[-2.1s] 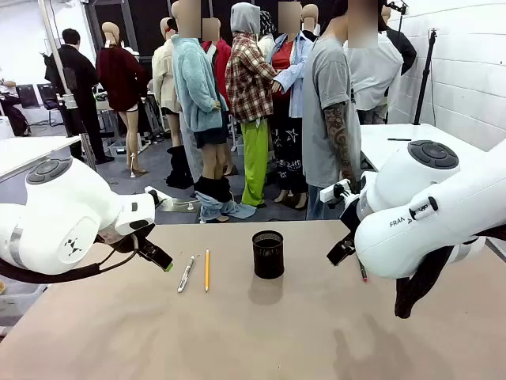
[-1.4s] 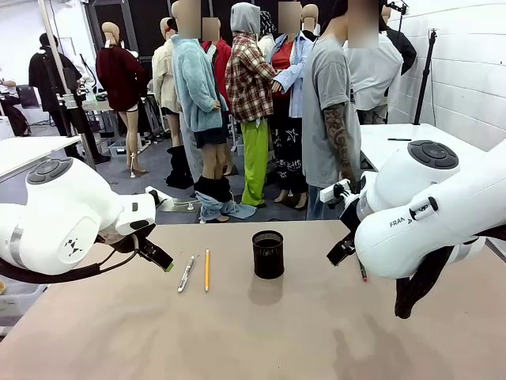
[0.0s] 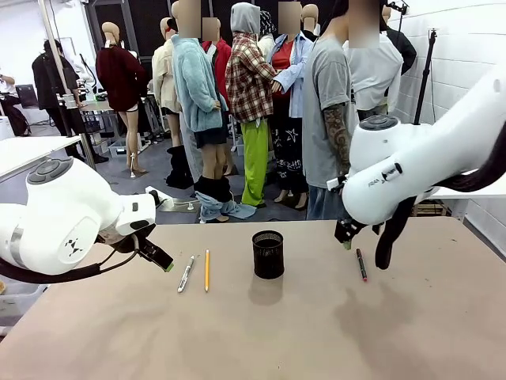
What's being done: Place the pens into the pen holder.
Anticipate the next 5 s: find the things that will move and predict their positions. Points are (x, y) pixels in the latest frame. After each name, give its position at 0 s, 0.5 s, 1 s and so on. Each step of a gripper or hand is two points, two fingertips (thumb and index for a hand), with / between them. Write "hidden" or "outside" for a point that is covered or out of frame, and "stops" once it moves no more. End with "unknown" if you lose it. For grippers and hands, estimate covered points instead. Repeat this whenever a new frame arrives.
black pen with red end: (361, 264) (361, 264) (361, 264) (361, 264) (362, 264) (363, 263) (344, 238) (306, 212) (275, 208) (261, 214) (258, 223)
hand on the left: (357, 182)/(354, 191) (390, 149)/(393, 156) (399, 143)/(403, 150) (401, 145)/(406, 151) (401, 146)/(405, 152) (388, 145)/(393, 152) outside outside outside outside outside
robot's right gripper: (374, 236)/(346, 248) (374, 249)/(346, 261) (376, 259)/(346, 264) (374, 260)/(345, 266) (368, 262)/(350, 266) (360, 265)/(357, 266) (348, 239)/(345, 240) (300, 203)/(298, 204) (272, 210)/(270, 210) (258, 211)/(257, 211) (256, 222)/(254, 222)

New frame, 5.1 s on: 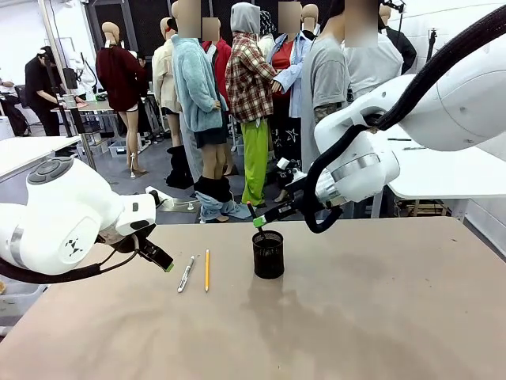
black pen with red end: (258, 225) (260, 234) (263, 244) (264, 249) stops
yellow pencil: hidden hidden hidden hidden hidden (385, 115) (385, 114) (389, 113) (396, 112) (401, 110) (403, 110)
dark pen with blue tip: (399, 139) (399, 139) (399, 139) (399, 139) hidden (386, 111) (382, 113) (381, 118) (385, 116) (388, 115) (390, 113)
hand on the left: outside outside outside outside (379, 119)/(380, 124) (379, 117)/(380, 123) (382, 116)/(383, 122) (390, 115)/(391, 123) (395, 114)/(395, 125) (382, 124)/(379, 134) (380, 133)/(379, 142)
hand on the right: outside outside outside (395, 132)/(400, 136) (389, 120)/(393, 124) (386, 109)/(391, 113) (384, 109)/(389, 112) (386, 113)/(391, 116) (393, 110)/(398, 114) (396, 109)/(400, 113) (399, 108)/(402, 113)
robot's left gripper: (170, 268)/(146, 253) (170, 268)/(146, 253) (170, 268)/(146, 253) (170, 268)/(146, 253) (170, 268)/(146, 253) (170, 268)/(146, 253) (175, 266)/(151, 253) (197, 252)/(171, 242) (196, 266)/(170, 257) (194, 275)/(170, 269) (189, 273)/(176, 271)
robot's right gripper: (256, 224)/(254, 224) (258, 229)/(257, 230) (261, 229)/(258, 232) (292, 204)/(287, 207) (361, 179)/(350, 182) (430, 222)/(409, 229) (446, 211)/(414, 217) stops

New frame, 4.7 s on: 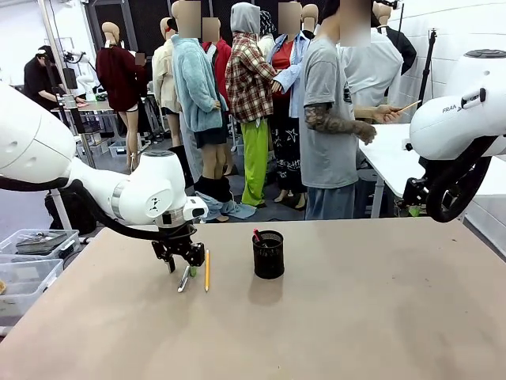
white and grey pen: (186, 274) (187, 257) (188, 241) (189, 224) (226, 205) (257, 210) (270, 212) (272, 216) (269, 223) (271, 242) (271, 247)
yellow pencil: (402, 110) (403, 109) (404, 108) (405, 108) (404, 108) (403, 109) (403, 110) (401, 110) (400, 110) (397, 110) (392, 114)
white and blue pen: hidden hidden hidden (414, 148) (413, 148) hidden (403, 108) (401, 109) (398, 109) (394, 111) (390, 114)
hand on the left: (375, 131)/(372, 140) (384, 134)/(384, 143) (393, 138)/(396, 146) (402, 142)/(409, 149) (403, 143)/(409, 148) (409, 125)/(415, 130) (404, 112)/(408, 117) (399, 109)/(401, 115) (395, 110)/(397, 116) (387, 114)/(388, 120) (362, 120)/(361, 126)
robot's left gripper: (193, 275)/(173, 271) (186, 273)/(179, 271) (181, 267)/(178, 267) (196, 220)/(193, 220) (242, 188)/(240, 187) (263, 211)/(261, 210) (276, 205)/(274, 204) (284, 217)/(282, 215) (276, 221)/(274, 220) (274, 227)/(270, 225) (270, 219)/(260, 213)

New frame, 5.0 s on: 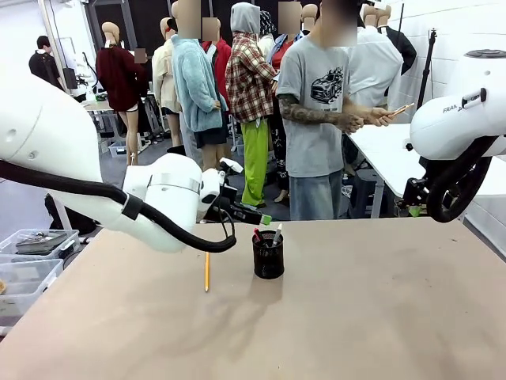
yellow pencil: (392, 114) (367, 117) (298, 117) (269, 123) (253, 131) (238, 133) (225, 133) (231, 133) (238, 133) (259, 139) (258, 138)
dark pen with blue tip: (383, 117) (362, 120) (298, 122) (272, 126) (257, 134) (243, 137) (229, 137) (236, 137) (242, 137) (260, 143) (260, 143)
white and blue pen: (390, 114) (364, 119) (297, 119) (274, 124) (258, 133) (244, 136) (231, 136) (237, 136) (244, 136) (262, 142) (262, 142)
hand on the left: (362, 120)/(361, 126) (342, 120)/(342, 127) (297, 113)/(300, 121) (270, 120)/(276, 127) (256, 129)/(263, 138) (242, 134)/(250, 142) (230, 135)/(236, 142) (235, 133)/(242, 141) (240, 132)/(248, 141) (261, 135)/(268, 145) (259, 131)/(266, 141)
hand on the right: (390, 112)/(394, 118) (366, 116)/(369, 122) (296, 117)/(291, 125) (272, 123)/(265, 131) (261, 134)/(256, 143) (248, 138)/(243, 148) (234, 137)/(228, 148) (240, 137)/(234, 148) (245, 137)/(240, 148) (266, 146)/(261, 157) (271, 154)/(273, 169)
robot's left gripper: (270, 219)/(260, 213) (226, 206)/(214, 199) (169, 273)/(157, 264) (148, 275)/(135, 268) (185, 198)/(170, 193) (199, 216)/(184, 212) (211, 243)/(195, 240) (215, 261)/(199, 260) (212, 267)/(196, 265) (213, 271)/(197, 270) (213, 271)/(200, 269)

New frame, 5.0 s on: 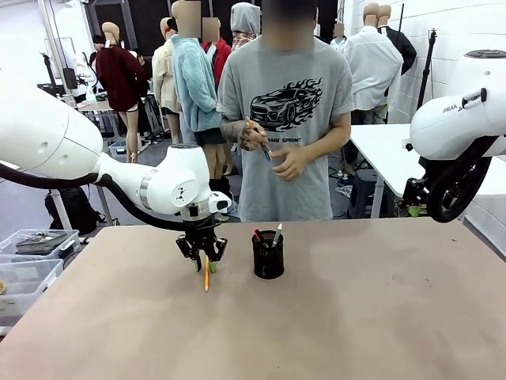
yellow pencil: (207, 270) (205, 268) (207, 260) (217, 243) (220, 231) (184, 212) (175, 198) (187, 188) (244, 182) (247, 187) (268, 199)
yellow pencil: (258, 138) (252, 131) (251, 131) (259, 141) (269, 180) (267, 218) (264, 234) (265, 237) (271, 237) stops
dark pen with blue tip: (260, 143) (255, 137) (255, 140) (261, 154) (269, 193) (270, 230) (270, 245) (271, 249) stops
white and blue pen: (262, 142) (257, 137) (257, 139) (264, 154) (274, 191) (273, 228) (272, 243) stops
hand on the left: (259, 131)/(266, 141) (255, 124)/(260, 134) (255, 124)/(260, 136) (263, 136)/(267, 148) (274, 174)/(275, 189) (274, 214)/(271, 228) (261, 207)/(262, 211) (240, 171)/(251, 161) (216, 218)/(211, 227) (210, 218)/(206, 227) (210, 218)/(206, 227)
hand on the right: (271, 154)/(273, 169) (271, 158)/(273, 173) (272, 162)/(274, 176) (275, 164)/(276, 177) (278, 167)/(279, 179) (282, 169)/(281, 180) (280, 174)/(280, 184) (274, 180)/(277, 190) (303, 216)/(308, 226) (298, 214)/(302, 223) (299, 214)/(303, 224)
robot's left gripper: (213, 271)/(200, 269) (207, 270)/(205, 270) (206, 255)/(203, 254) (214, 238)/(212, 237) (225, 229)/(224, 229) (196, 213)/(195, 213) (148, 208)/(147, 207) (190, 187)/(189, 186) (245, 184)/(245, 183) (250, 188)/(249, 187) (270, 199)/(270, 198)

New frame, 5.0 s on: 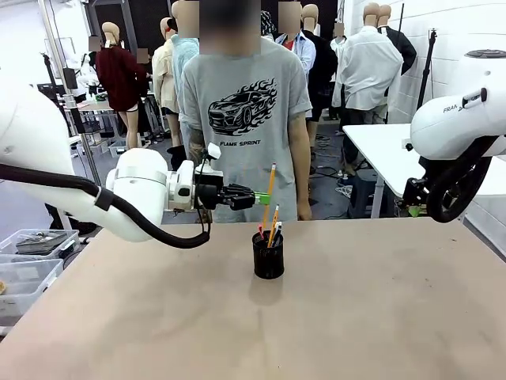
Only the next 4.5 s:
yellow pencil: (268, 199) (271, 208) (270, 220) (270, 229) (272, 239) (276, 244) stops
hand on the left: (210, 218)/(206, 227) (217, 216)/(213, 227) (227, 216)/(223, 226) stops
hand on the right: (299, 214)/(303, 224) (306, 212)/(309, 221) (314, 215)/(318, 224) stops
robot's left gripper: (270, 199)/(270, 198) (275, 208)/(274, 207) (272, 220)/(272, 219) (272, 228)/(271, 227) (272, 232)/(270, 230) (270, 231)/(265, 222) (253, 199)/(246, 187) (216, 181)/(204, 169) (187, 209)/(176, 199) (171, 224)/(157, 214)

